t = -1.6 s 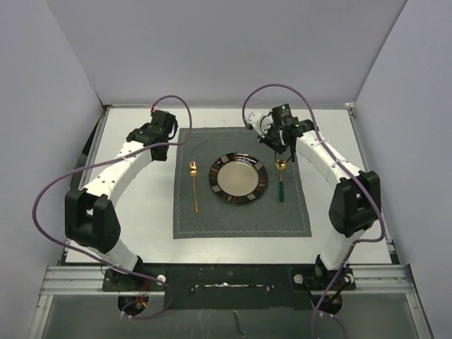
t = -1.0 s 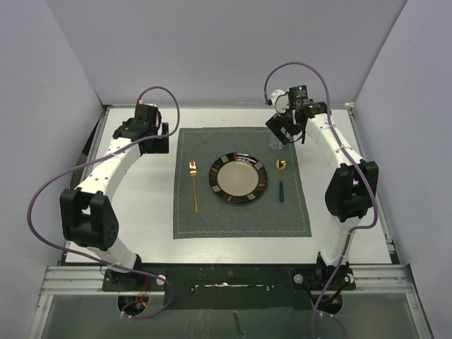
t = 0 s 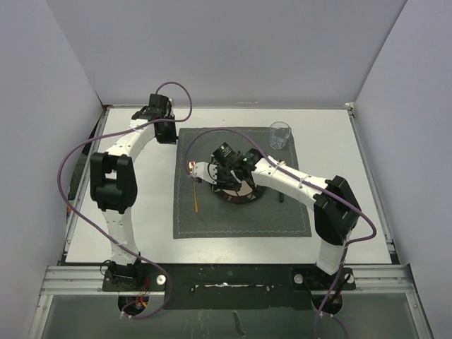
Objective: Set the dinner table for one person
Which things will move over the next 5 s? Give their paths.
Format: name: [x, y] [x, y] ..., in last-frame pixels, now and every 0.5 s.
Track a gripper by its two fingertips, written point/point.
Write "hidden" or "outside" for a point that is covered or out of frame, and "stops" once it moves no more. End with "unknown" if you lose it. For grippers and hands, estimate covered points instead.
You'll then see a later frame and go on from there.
robot's left gripper: [175, 142]/[175, 142] [173, 142]/[174, 142] [174, 152]/[174, 152] [169, 145]/[170, 145] [170, 145]/[171, 145] [170, 148]/[171, 148] [171, 147]/[171, 147] [171, 146]/[171, 146] [171, 146]/[171, 146] [168, 144]/[171, 144] [143, 125]/[168, 122]
robot's right gripper: [227, 187]/[227, 186] [208, 210]/[208, 209] [199, 199]/[199, 197] [199, 201]/[199, 200] [197, 202]/[197, 200] [195, 202]/[195, 201] [196, 202]/[196, 201] [196, 202]/[196, 201] [196, 203]/[196, 202] [200, 196]/[200, 194] [223, 153]/[223, 147]

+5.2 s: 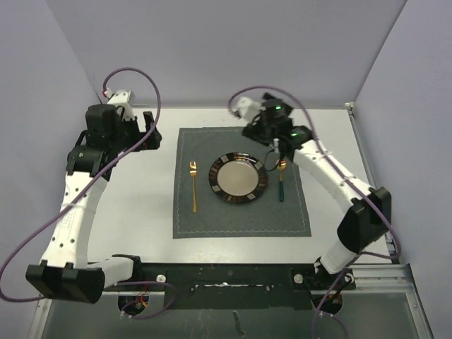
robot's left gripper: [134, 138]/[161, 136] [124, 157]/[153, 158] [132, 169]/[155, 168] [130, 169]/[156, 171] [128, 172]/[152, 176] [142, 173]/[162, 177] [145, 173]/[165, 178] [144, 175]/[165, 179] [139, 173]/[162, 175] stops
robot's right gripper: [262, 132]/[277, 108] [307, 164]/[309, 162] [316, 172]/[336, 158] [322, 155]/[344, 148] [308, 165]/[328, 161] [294, 173]/[316, 168] [293, 173]/[315, 167] [288, 183]/[310, 176] [291, 176]/[314, 171] stops

